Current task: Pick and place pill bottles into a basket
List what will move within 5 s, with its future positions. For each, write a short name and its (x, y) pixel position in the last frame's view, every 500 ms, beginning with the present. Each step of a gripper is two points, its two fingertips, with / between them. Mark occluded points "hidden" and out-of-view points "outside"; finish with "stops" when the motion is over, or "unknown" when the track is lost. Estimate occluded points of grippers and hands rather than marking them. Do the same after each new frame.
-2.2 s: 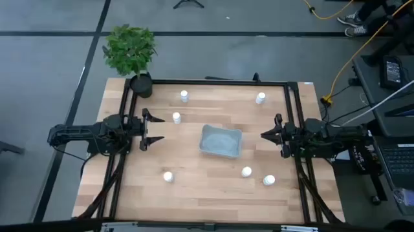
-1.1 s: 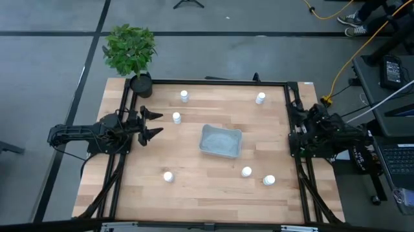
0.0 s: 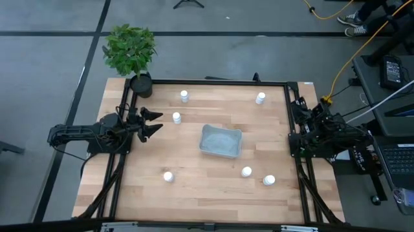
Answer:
robot's right gripper: (291, 104)/(290, 103) (291, 104)/(290, 103) (288, 97)/(288, 94) (272, 86)/(279, 73) (268, 87)/(282, 77) (269, 82)/(281, 75) (260, 87)/(271, 81) (258, 97)/(269, 91) (256, 100)/(267, 95) stops

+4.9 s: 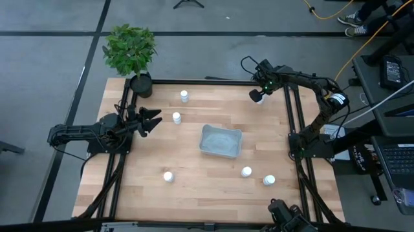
white pill bottle: (260, 98) (260, 98) (260, 99) hidden hidden hidden (245, 99) (234, 114) (226, 127) (227, 129) (228, 133)
robot's right gripper: (256, 99)/(266, 93) (256, 100)/(266, 95) (259, 100)/(264, 98) (254, 105)/(259, 101) (251, 109)/(255, 106) (250, 106)/(254, 102) (245, 103)/(247, 97) (234, 119)/(237, 113) (225, 132)/(228, 126) (229, 133)/(232, 127) (230, 139)/(234, 133)

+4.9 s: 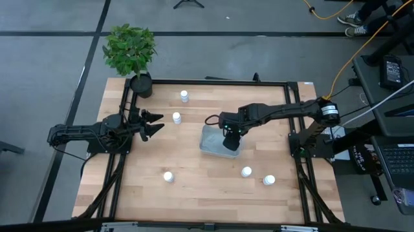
robot's right gripper: (231, 138)/(234, 132) (231, 141)/(234, 135) (232, 141)/(235, 136) (231, 141)/(235, 135) (233, 141)/(236, 136) (231, 141)/(235, 135) (231, 141)/(236, 134) (230, 143)/(237, 134) (228, 137)/(237, 126) (230, 126)/(238, 113) (245, 151)/(248, 133)

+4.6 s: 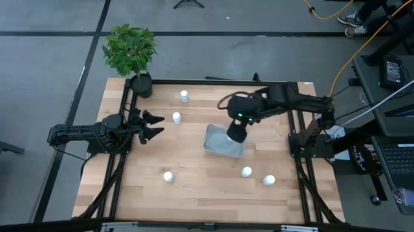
robot's right gripper: (231, 129)/(239, 115) (248, 155)/(251, 136) (265, 175)/(268, 157) (279, 175)/(283, 163) (276, 178)/(283, 169) (274, 177)/(283, 170) (269, 179)/(281, 171) (266, 185)/(278, 176) (265, 185)/(276, 177) (264, 185)/(273, 179) (266, 185)/(272, 180)

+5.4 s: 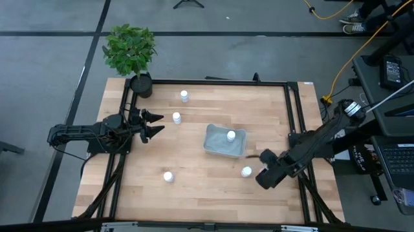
white pill bottle: (265, 171) (244, 142) (224, 124) (216, 131) hidden hidden hidden hidden hidden hidden (214, 135)
robot's left gripper: (164, 117)/(165, 126) (164, 117)/(165, 126) (165, 118)/(165, 127) (166, 122)/(165, 133) (166, 123)/(165, 135) stops
robot's right gripper: (264, 176)/(269, 171) (245, 146)/(248, 140) (224, 129)/(227, 122) (219, 137)/(222, 131) (217, 135)/(219, 129) (215, 137)/(218, 131) (214, 138)/(216, 132) (214, 138)/(217, 131) (211, 140)/(215, 131) (216, 130)/(222, 120) (226, 129)/(234, 117)

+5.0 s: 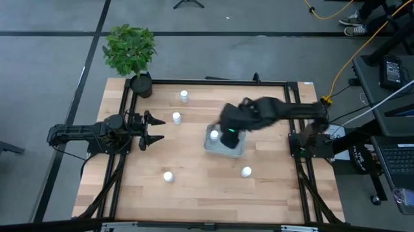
robot's right gripper: (226, 129)/(234, 117) (251, 167)/(253, 151) (247, 168)/(255, 156) (242, 169)/(254, 160) (242, 171)/(254, 162) (241, 176)/(253, 167) (243, 175)/(251, 169) (246, 175)/(252, 170) (244, 147)/(250, 142) (238, 135)/(243, 129) (239, 145)/(244, 139)

